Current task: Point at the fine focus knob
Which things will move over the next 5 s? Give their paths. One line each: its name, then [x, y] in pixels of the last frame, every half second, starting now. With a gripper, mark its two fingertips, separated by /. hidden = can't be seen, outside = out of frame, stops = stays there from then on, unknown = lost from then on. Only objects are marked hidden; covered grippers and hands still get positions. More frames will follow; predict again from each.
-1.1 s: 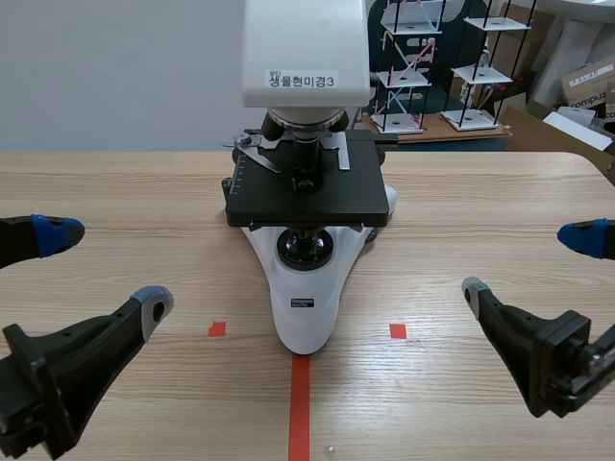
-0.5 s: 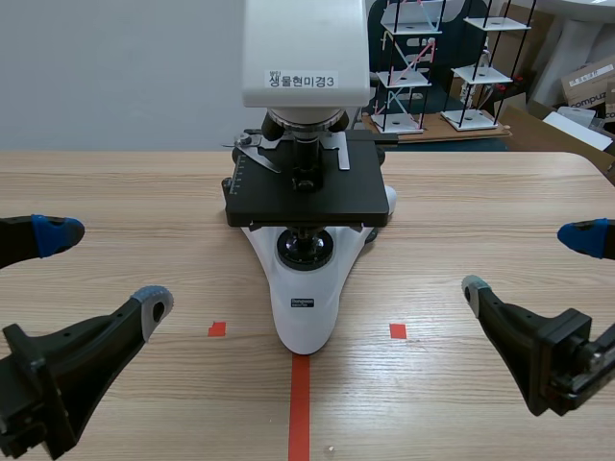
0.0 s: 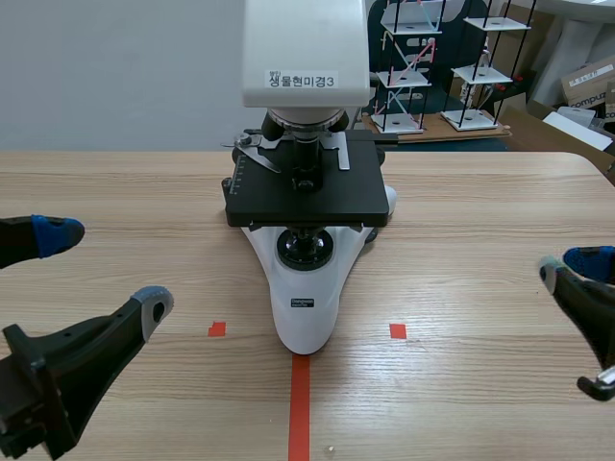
robot's right gripper: [547, 279]/[574, 265] [607, 190]/[607, 190] [536, 129]/[537, 129] [501, 115]/[501, 115] [463, 133]/[463, 133] [463, 139]/[464, 139] stops

